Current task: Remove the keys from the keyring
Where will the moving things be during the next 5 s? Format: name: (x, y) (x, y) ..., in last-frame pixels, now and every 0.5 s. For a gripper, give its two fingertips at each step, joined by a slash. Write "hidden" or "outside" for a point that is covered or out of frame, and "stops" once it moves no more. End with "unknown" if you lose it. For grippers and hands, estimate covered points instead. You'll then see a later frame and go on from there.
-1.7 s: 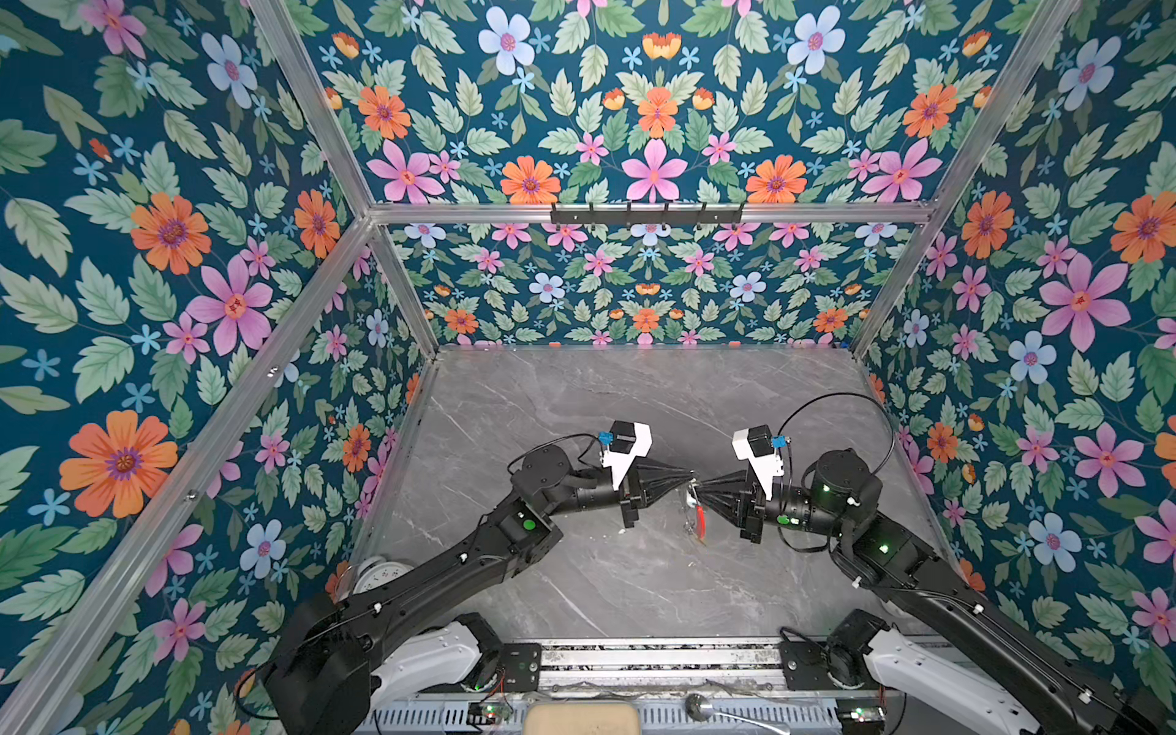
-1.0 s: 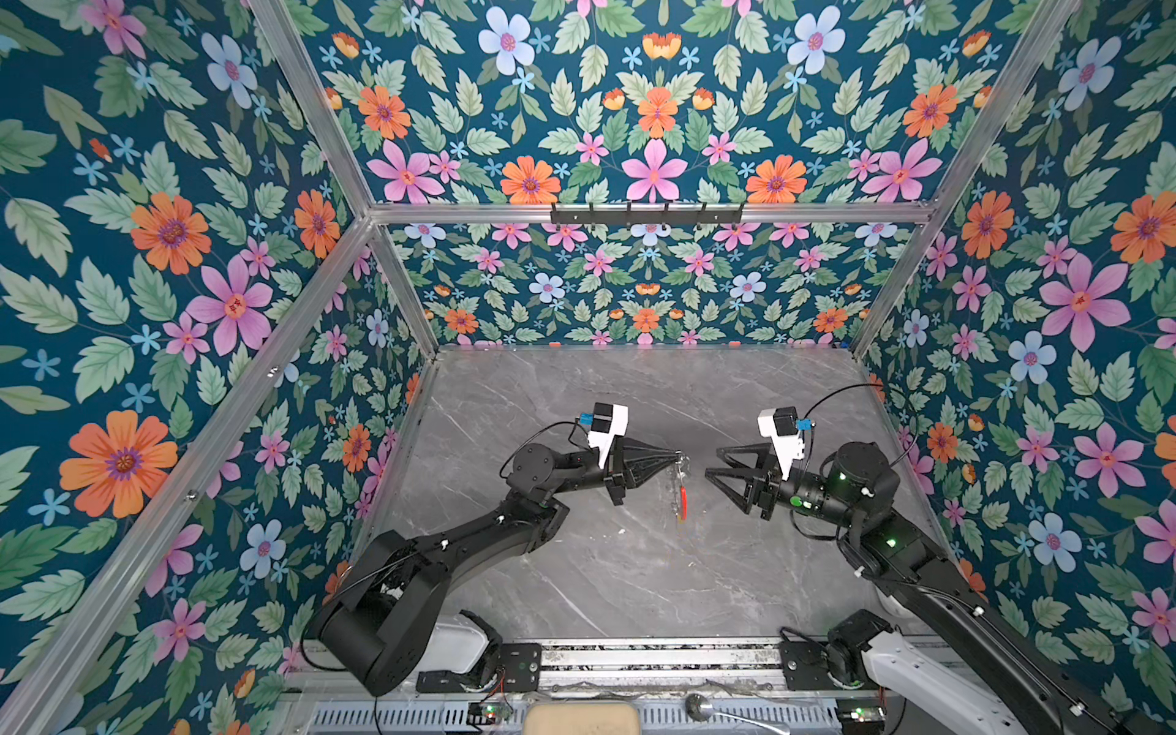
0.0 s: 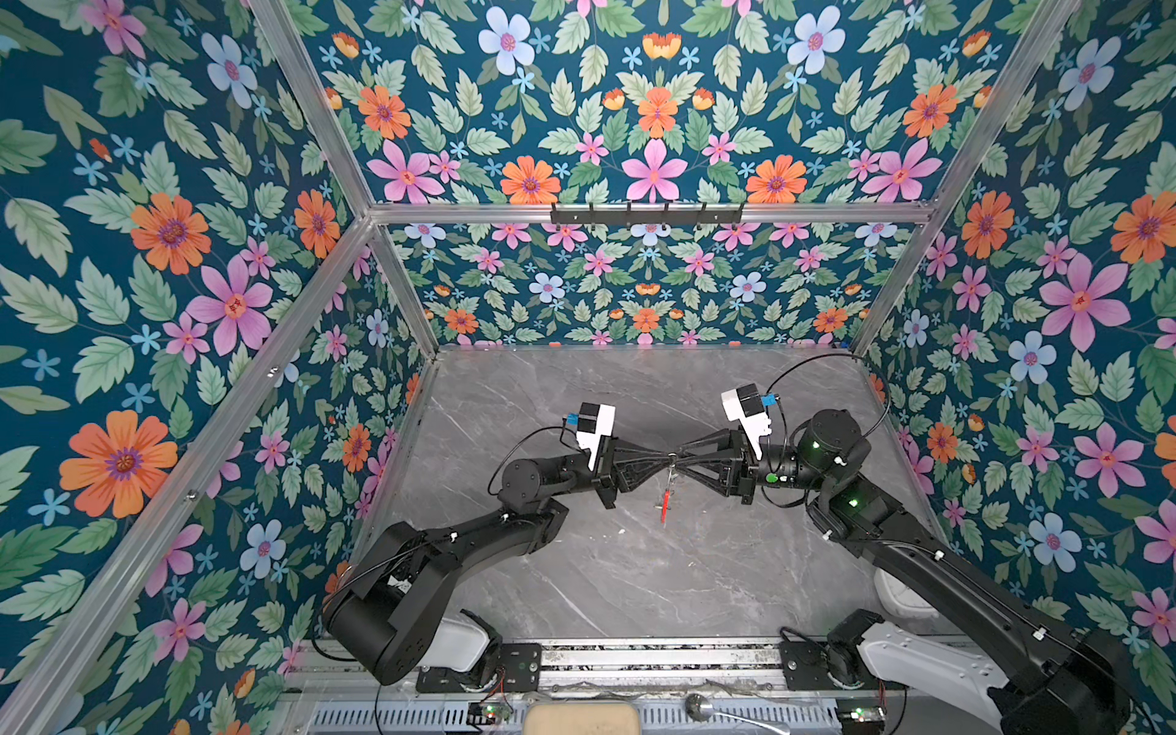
metal keyring holder with red grip: (667, 494) (672, 494) (682, 495) (687, 503) (687, 513) (689, 513) (678, 520) (685, 520) (682, 507) (687, 509) (689, 526)
mint green key: (671, 478) (672, 478) (679, 481) (685, 488) (687, 496) (687, 500) (687, 502) (684, 496) (685, 492) (689, 492) (691, 503)
yellow key: (661, 511) (665, 513) (678, 513) (685, 529) (685, 557) (684, 538) (671, 542) (684, 557) (678, 526) (671, 542) (682, 562)
robot's left gripper: (669, 457)/(669, 457) (670, 457)/(670, 457) (668, 449)/(667, 464) (678, 454)/(679, 464) (690, 475)/(690, 479) (690, 483)/(690, 483) (684, 483)/(684, 483) (682, 475)/(682, 475) (682, 471)/(682, 471) (678, 464)/(680, 482) (686, 475)/(688, 486)
robot's right gripper: (677, 462)/(677, 450) (675, 462)/(675, 459) (682, 464)/(682, 463) (692, 478)/(692, 477) (691, 480)/(691, 479) (691, 484)/(693, 479) (698, 484)/(701, 461) (689, 481)/(689, 466) (687, 477)/(687, 477) (694, 480)/(694, 479) (695, 489)/(695, 489)

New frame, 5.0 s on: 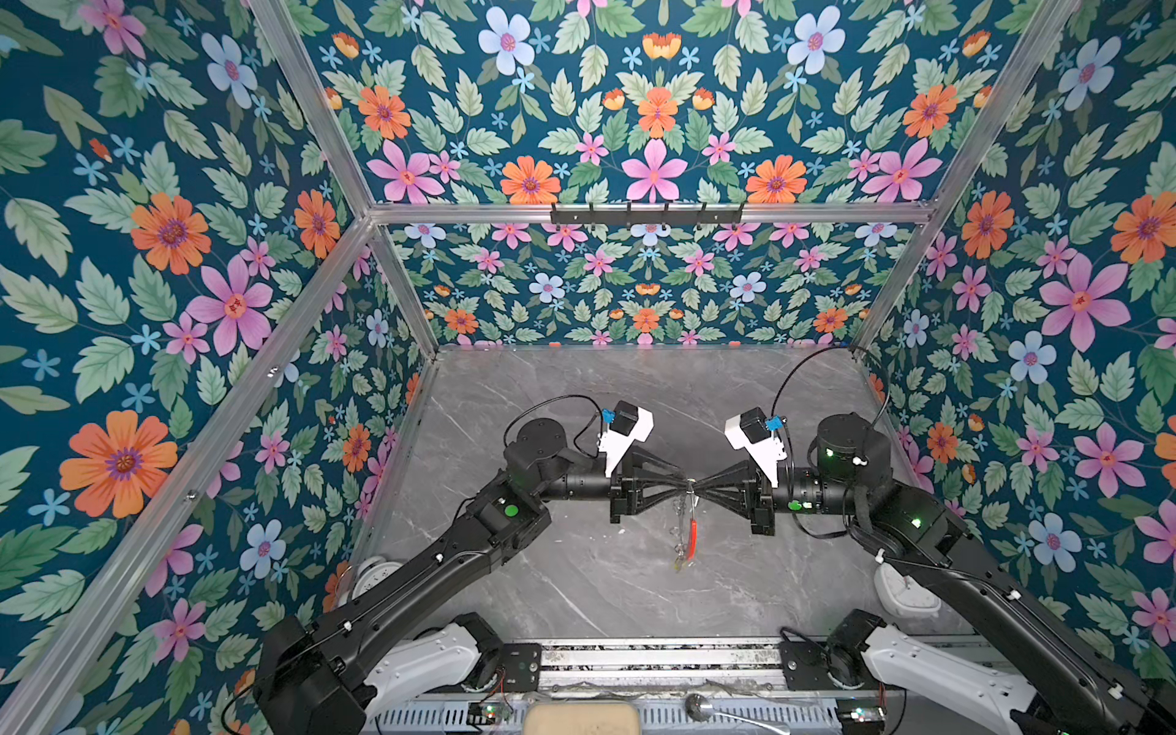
robot's right gripper: (695, 489)/(695, 489) (691, 489)/(692, 489) (690, 496)/(693, 487) (695, 496)/(701, 470) (692, 507)/(694, 477) (687, 510)/(689, 485) (684, 494)/(684, 491) (683, 498)/(683, 497) (682, 506)/(682, 505) (703, 516)/(708, 483) (685, 509)/(685, 488)

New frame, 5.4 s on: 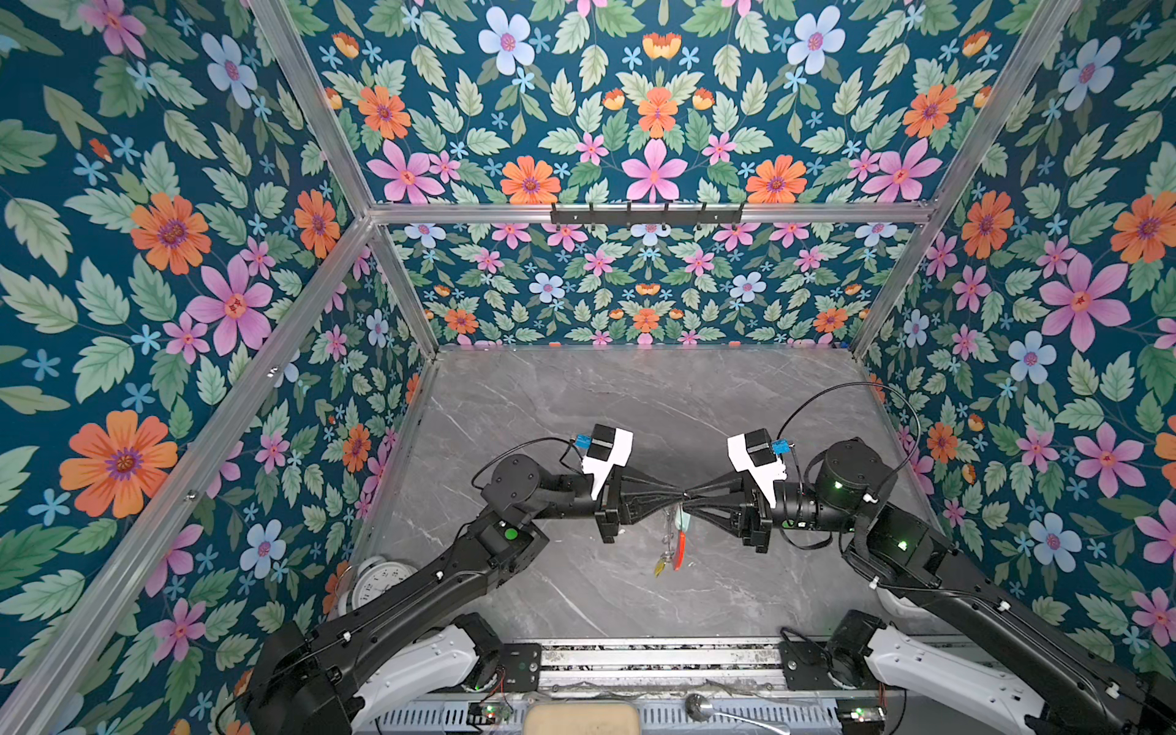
yellow key: (660, 566) (671, 559) (682, 555) (682, 555) (677, 558) (674, 569) (671, 566) (672, 565) (660, 581) (655, 586) (658, 564)

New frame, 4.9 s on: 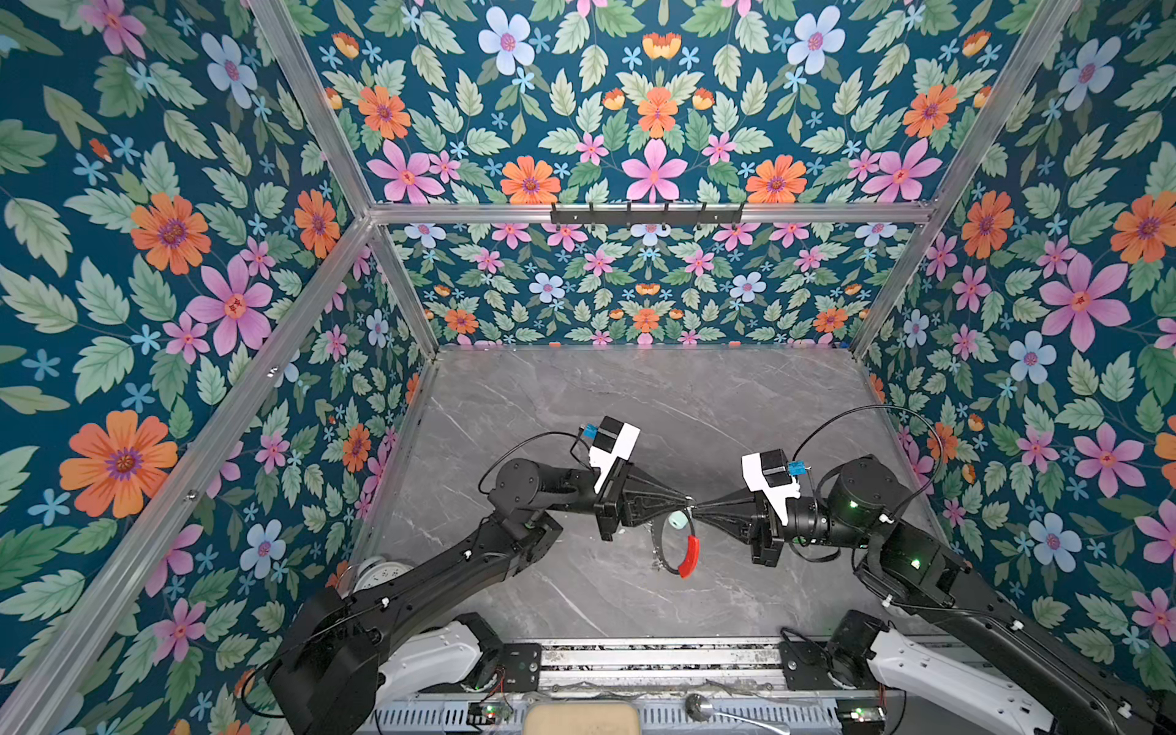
yellow key: (658, 564) (659, 565) (667, 569) (673, 562) (678, 559) (674, 577) (680, 549) (669, 560) (660, 581) (673, 555) (673, 590)
robot's right gripper: (692, 511)/(692, 510) (702, 519)/(703, 486) (690, 510)/(690, 498) (689, 507)/(689, 506) (697, 503)/(697, 502) (694, 513)/(694, 513) (694, 504)/(694, 504) (692, 502)/(693, 501) (689, 503)/(690, 501) (696, 525)/(704, 496) (688, 534)/(691, 510)

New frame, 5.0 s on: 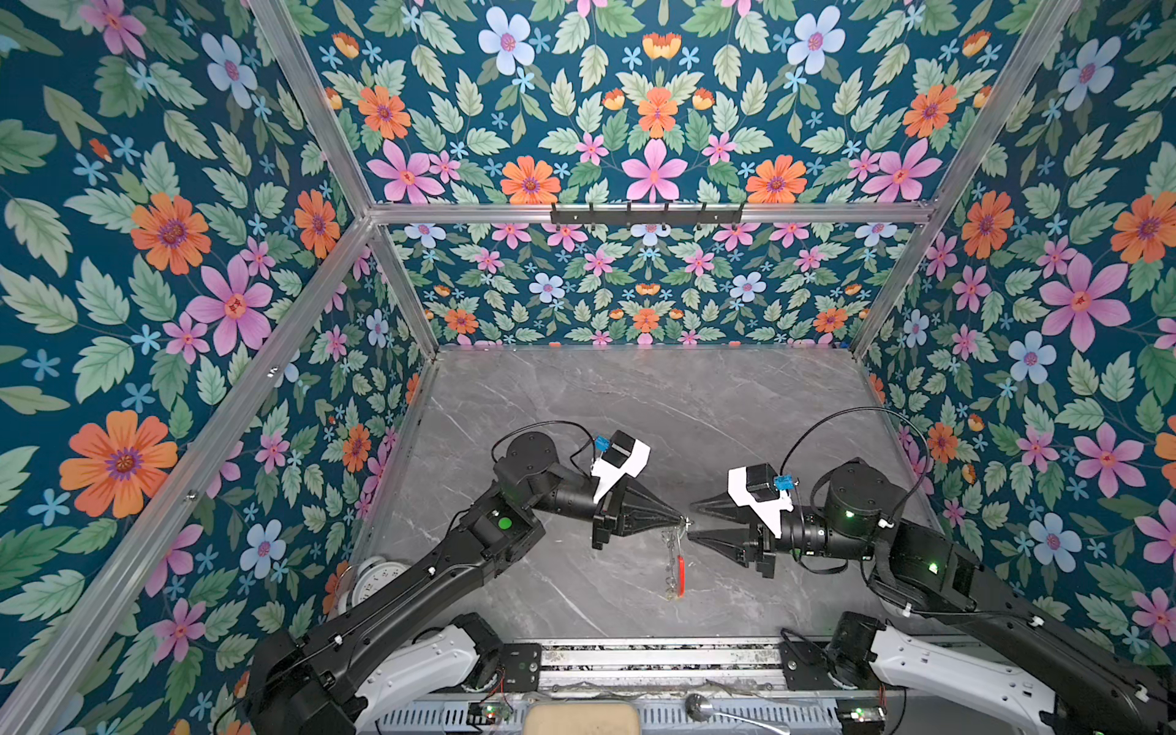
metal keyring holder with red grip: (676, 559) (673, 557) (680, 549) (671, 559) (667, 535) (664, 528) (665, 524) (662, 525) (657, 515) (650, 501) (657, 494)
mint green key: (682, 531) (682, 533) (674, 533) (678, 535) (695, 507) (698, 513) (690, 526) (688, 527) (687, 527) hidden hidden
yellow key: (673, 590) (660, 590) (674, 566) (661, 586) (663, 556) (658, 557) (661, 543) (657, 548) (650, 554) (646, 528) hidden
robot's left gripper: (680, 518)/(680, 518) (680, 519)/(680, 519) (678, 517)/(678, 517) (675, 517)/(675, 517) (671, 495)/(671, 495) (664, 491)/(664, 491) (663, 491)/(663, 491) (662, 491)/(662, 491) (662, 477)/(662, 477) (656, 465)/(656, 465) (654, 461)/(654, 461)
robot's right gripper: (688, 534)/(691, 510) (688, 529)/(688, 526) (685, 531)/(685, 530) (686, 531)/(686, 531) (713, 485)/(713, 484) (703, 507)/(703, 507) (695, 517)/(697, 517) (688, 500)/(710, 498) (679, 489)/(696, 468) (652, 514)/(667, 484) (637, 495)/(657, 473)

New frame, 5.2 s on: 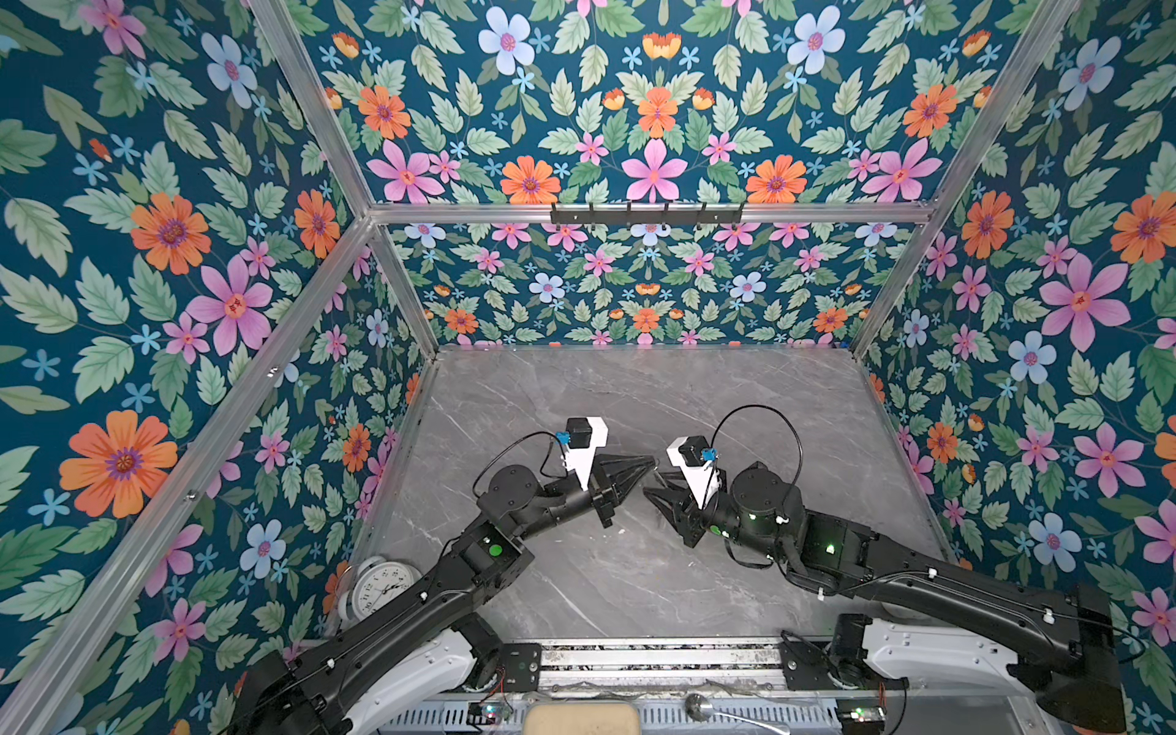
metal keyring holder with red grip: (661, 492) (676, 498) (691, 508) (688, 519) (683, 495) (670, 456) (663, 446) stops
yellow key: hidden (684, 531) (678, 552) (676, 562) (674, 537) (668, 497) (665, 491) (665, 497) (667, 499) (670, 499) (676, 494)
robot's left gripper: (654, 461)/(654, 461) (648, 463)/(656, 480) (653, 476)/(661, 496) (669, 499)/(669, 505) (670, 485)/(670, 485) (649, 440)/(650, 440) (647, 437)/(647, 437) stops
robot's right gripper: (646, 490)/(657, 478) (670, 481)/(671, 480) (693, 497)/(693, 496) (684, 498)/(684, 497) (692, 493)/(697, 470) (690, 505)/(702, 487) (672, 496)/(688, 479) (676, 484)/(682, 479) stops

